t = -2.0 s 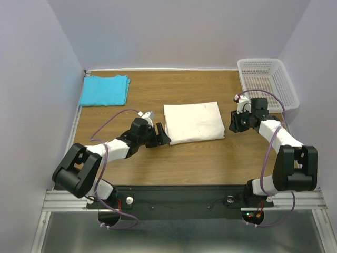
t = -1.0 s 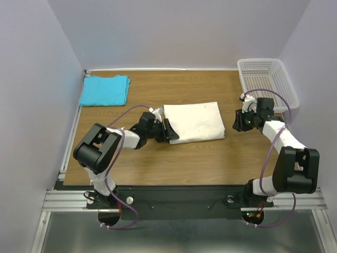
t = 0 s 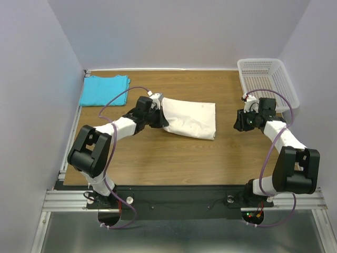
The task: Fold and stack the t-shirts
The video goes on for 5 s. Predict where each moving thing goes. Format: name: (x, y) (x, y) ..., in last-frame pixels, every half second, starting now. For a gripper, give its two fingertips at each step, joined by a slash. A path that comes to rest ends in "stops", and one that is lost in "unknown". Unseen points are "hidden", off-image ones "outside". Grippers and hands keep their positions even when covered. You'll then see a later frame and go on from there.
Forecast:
folded white t-shirt: (190, 118) (177, 117) (164, 116) (160, 115) (162, 118) (160, 123) (160, 123) (161, 123) (163, 123) (148, 111) (131, 93)
robot's left gripper: (167, 124)/(167, 124) (152, 131)/(152, 131) (139, 120)/(139, 120) (134, 110)/(134, 110) (141, 134)/(141, 134) (129, 133)/(143, 130) (129, 126)/(141, 120) (136, 124)/(144, 119) (142, 123)/(142, 123) (132, 101)/(132, 101) (120, 79)/(120, 79)

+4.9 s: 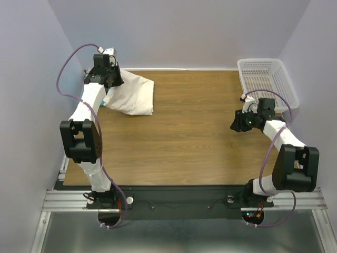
folded white t-shirt: (132, 94) (125, 85) (117, 83) (116, 82) (115, 81) (113, 79) (109, 82) (105, 87) stops
robot's left gripper: (121, 81)/(121, 81) (116, 69)/(116, 69) (110, 65)/(110, 65) (105, 66)/(105, 66) (101, 62)/(101, 62) (101, 60)/(101, 60) (92, 63)/(92, 63) (90, 75)/(98, 74) (83, 65)/(98, 62) (118, 83)/(132, 84) (121, 93)/(134, 96)

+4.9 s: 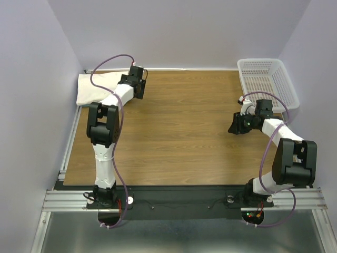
robot's left gripper: (123, 93)/(135, 96) (120, 95)/(132, 98) (123, 94)/(127, 96) (121, 89)/(122, 90) (116, 87)/(116, 87) (121, 93)/(122, 93) (121, 95)/(129, 95) (122, 88)/(122, 88) (125, 97)/(126, 97) (101, 71)/(115, 70) (110, 108)/(125, 108)
robot's right gripper: (228, 131)/(232, 130) (228, 131)/(232, 130) (228, 131)/(232, 130) (228, 131)/(232, 130) (228, 131)/(232, 130) (228, 131)/(232, 130) (229, 131)/(232, 130) (229, 131)/(233, 130) (229, 131)/(233, 130) (230, 129)/(235, 128) (236, 112)/(250, 105)

